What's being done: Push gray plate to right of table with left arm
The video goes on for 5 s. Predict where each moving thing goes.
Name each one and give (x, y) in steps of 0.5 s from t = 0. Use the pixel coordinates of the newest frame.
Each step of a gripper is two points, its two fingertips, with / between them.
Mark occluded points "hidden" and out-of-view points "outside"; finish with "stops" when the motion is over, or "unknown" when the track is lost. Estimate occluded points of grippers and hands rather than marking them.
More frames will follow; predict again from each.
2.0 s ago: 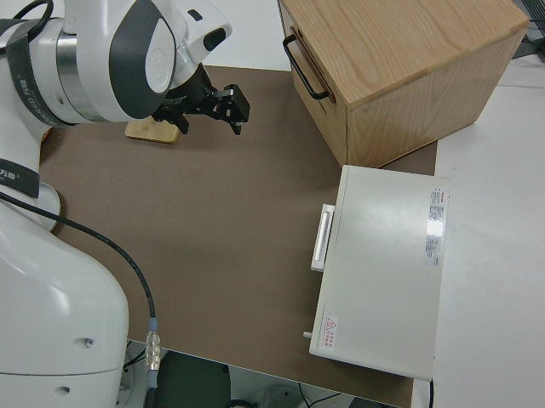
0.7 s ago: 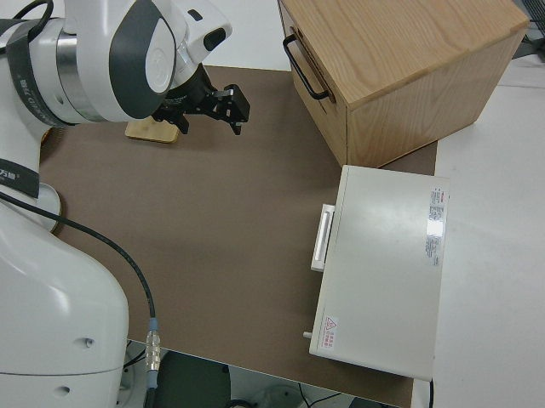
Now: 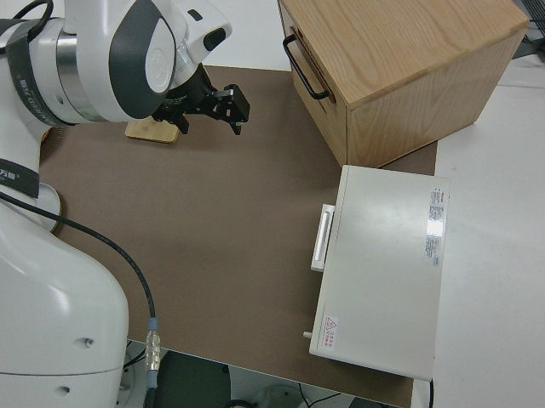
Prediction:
gray plate: (30, 212) (37, 214) (43, 215) (57, 218) (76, 223) (95, 227) (115, 232) (135, 237) (151, 240) (161, 241) (169, 240)
left gripper: outside outside (21, 217)/(20, 220) (33, 219)/(31, 223) (51, 223)/(50, 227) (70, 228)/(69, 232) (89, 234)/(87, 238) (108, 241)/(106, 244) (123, 245)/(121, 249) (133, 246)/(131, 250) (141, 246)/(139, 250)

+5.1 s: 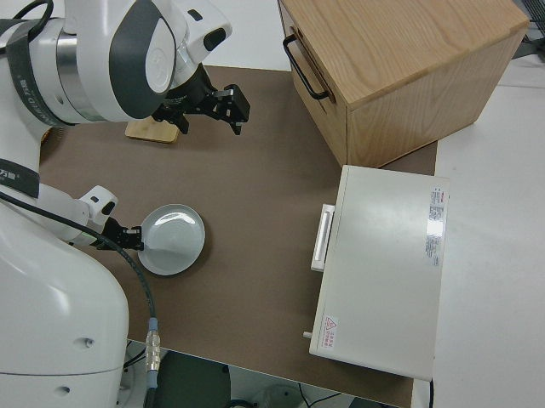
left gripper: (143, 246)/(141, 250) (149, 245)/(136, 251) (152, 243)/(129, 250) (134, 230)/(107, 236) (117, 217)/(84, 221) outside outside outside outside outside outside

